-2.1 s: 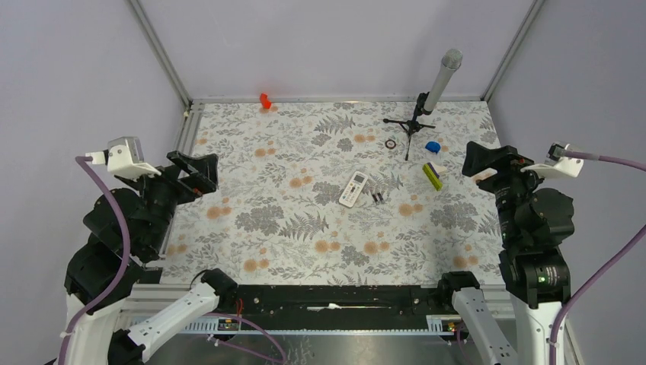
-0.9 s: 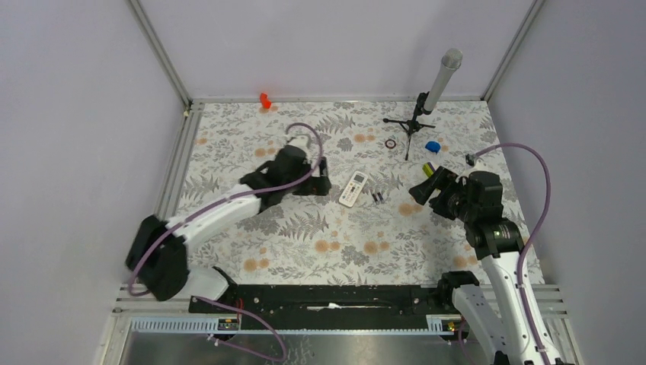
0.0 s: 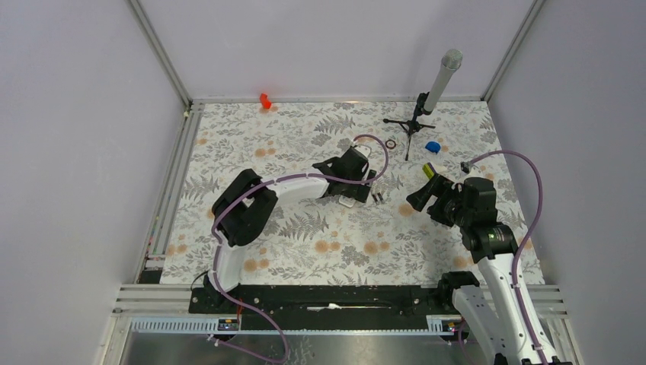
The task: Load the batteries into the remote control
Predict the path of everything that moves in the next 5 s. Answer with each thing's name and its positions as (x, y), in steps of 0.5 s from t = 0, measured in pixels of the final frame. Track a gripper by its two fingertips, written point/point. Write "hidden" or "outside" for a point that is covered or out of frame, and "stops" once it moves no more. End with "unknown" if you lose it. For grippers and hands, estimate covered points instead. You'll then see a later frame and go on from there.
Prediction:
white remote control: (353, 189) (353, 187) (353, 173) (360, 144) (365, 141) (363, 140) (358, 147) (347, 158) (347, 163) (341, 155) (341, 151)
small battery cover: hidden hidden hidden (355, 158) hidden hidden hidden (350, 170) (350, 174) (345, 169) (347, 164)
robot's left gripper: (341, 186)/(364, 195) (347, 189)/(359, 194) (344, 168)/(354, 165) (361, 147)/(362, 140) (368, 148)/(369, 141) (366, 146)/(367, 138) (357, 151)/(369, 142) (344, 160)/(358, 155) (346, 158)/(351, 157) (337, 147)/(340, 145) (340, 142)/(341, 139)
robot's right gripper: (408, 197)/(428, 207) (407, 198)/(427, 207) (385, 196)/(394, 206) (359, 171)/(364, 177) (356, 155)/(359, 163) (354, 157)/(356, 163) (352, 169)/(359, 170) (344, 186)/(355, 183) (345, 189)/(359, 183) (351, 175)/(363, 181) (347, 159)/(347, 164)

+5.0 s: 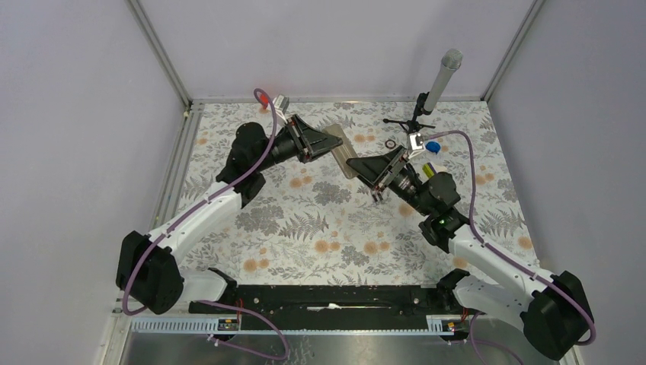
white remote control: (341, 151) (338, 147) (335, 162) (332, 167) (329, 172) (323, 175) (313, 183) (316, 197) (316, 202) stops
small battery cover: (347, 164) (346, 161) (343, 174) (341, 178) (338, 182) (333, 185) (324, 189) (326, 202) (325, 208) stops
robot's left gripper: (340, 142)/(341, 139) (337, 141)/(339, 136) (327, 156)/(329, 154) (322, 159)/(323, 158) (319, 162)/(321, 161) (312, 165)/(315, 165) (304, 178)/(308, 176) (307, 193)/(311, 190) (308, 200)/(312, 198) stops
robot's right gripper: (347, 160)/(348, 164) (344, 161)/(345, 162) (341, 178)/(343, 177) (338, 181)/(340, 180) (336, 185)/(338, 185) (337, 181)/(349, 182) (346, 188)/(355, 193) (338, 197)/(346, 203) (334, 201)/(339, 205) (330, 203)/(336, 208) (328, 204)/(334, 210)

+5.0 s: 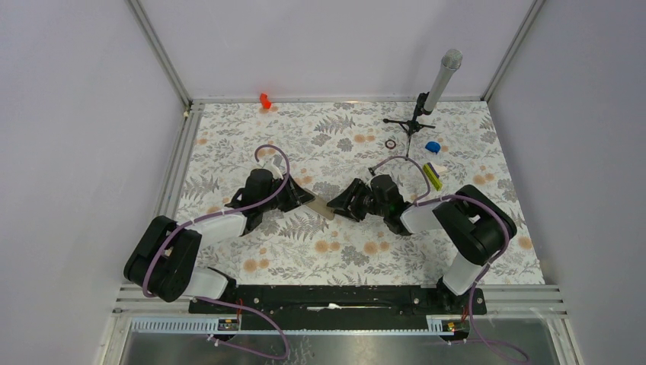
white remote control: (316, 204) (316, 203) (317, 203) (317, 203) (317, 205) (315, 212) (311, 224) (313, 207) (313, 205) (317, 208) (320, 212)
small battery cover: (325, 210) (325, 209) (325, 209) (325, 209) (323, 213) (319, 223) (313, 234) (316, 217) (317, 215) (322, 217) (326, 221)
robot's left gripper: (309, 199)/(313, 197) (310, 198)/(314, 196) (310, 198)/(314, 196) (310, 198)/(315, 196) (313, 192)/(317, 190) (319, 210)/(323, 208) (310, 209)/(314, 207) (314, 189)/(318, 187) (311, 194)/(318, 189) (315, 203)/(325, 199) (318, 205)/(322, 204)
robot's right gripper: (328, 204)/(334, 210) (327, 204)/(334, 210) (328, 205)/(332, 209) (328, 204)/(333, 208) (326, 202)/(331, 205) (318, 205)/(320, 206) (323, 199)/(328, 201) (309, 221)/(325, 213) (307, 217)/(319, 209) (317, 225)/(325, 212) (319, 229)/(328, 213)

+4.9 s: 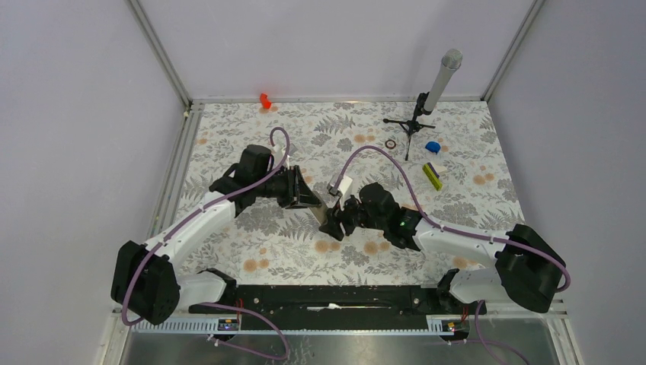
small battery cover: (326, 221) (326, 221) (320, 218) (321, 215) (320, 214) (320, 214) (320, 214) (320, 213) (320, 212) (321, 209) (323, 207)
robot's left gripper: (317, 205)/(321, 204) (310, 205)/(314, 204) (303, 206)/(308, 204) (302, 206)/(306, 204) stops
robot's right gripper: (319, 228)/(327, 214) (322, 216)/(338, 205) (326, 208)/(339, 214) (323, 215)/(331, 220) (320, 208)/(326, 211) (321, 208)/(328, 212) (322, 209)/(328, 211) (321, 208)/(327, 210) (319, 208)/(325, 210) (320, 203)/(324, 205) (322, 202)/(326, 203)

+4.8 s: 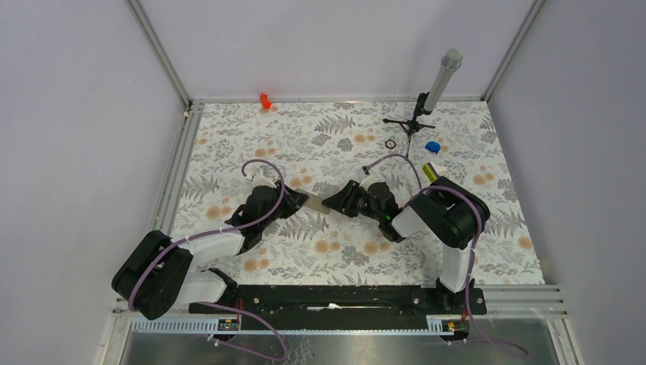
white remote control: (313, 202) (316, 205) (318, 206) (318, 207) (318, 205) (316, 203) (315, 201) (314, 201) (315, 202) (320, 210) (329, 221)
small battery cover: (322, 207) (326, 209) (327, 210) (327, 211) (327, 209) (325, 207) (324, 205) (323, 202) (322, 189) (322, 179) (323, 174)
robot's left gripper: (304, 202)/(308, 199) (307, 204)/(312, 201) (307, 207)/(312, 204) (307, 207)/(312, 204) (307, 206)/(312, 204) (306, 205)/(310, 202) (306, 202)/(311, 199) (303, 205)/(309, 202) (302, 204)/(308, 201) (303, 204)/(310, 202) (322, 219)/(327, 221)
robot's right gripper: (321, 202)/(325, 204) (321, 202)/(325, 204) (324, 200)/(329, 202) (326, 206)/(334, 209) (326, 204)/(333, 207) (323, 201)/(330, 204) (325, 198)/(329, 201) (325, 199)/(330, 201) (326, 192)/(331, 194) (344, 193)/(355, 195) (341, 211)/(356, 200)

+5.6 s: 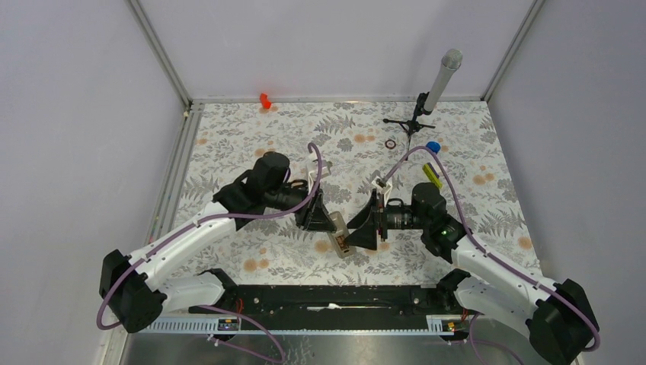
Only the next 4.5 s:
white remote control: (338, 234) (341, 224) (340, 206) (335, 198) (291, 187) (289, 190) stops
robot's left gripper: (335, 224)/(337, 229) (339, 211)/(340, 216) (345, 189)/(347, 195) (340, 181)/(342, 183) (286, 169)/(291, 169) (285, 173)/(291, 172) stops
robot's right gripper: (343, 241)/(346, 226) (343, 236)/(343, 233) (339, 219)/(339, 217) (335, 214)/(338, 204) (361, 192)/(372, 191) (370, 192)/(381, 191) (371, 194)/(380, 192) (367, 196)/(375, 195) (360, 199)/(367, 198) (362, 206)/(369, 205)

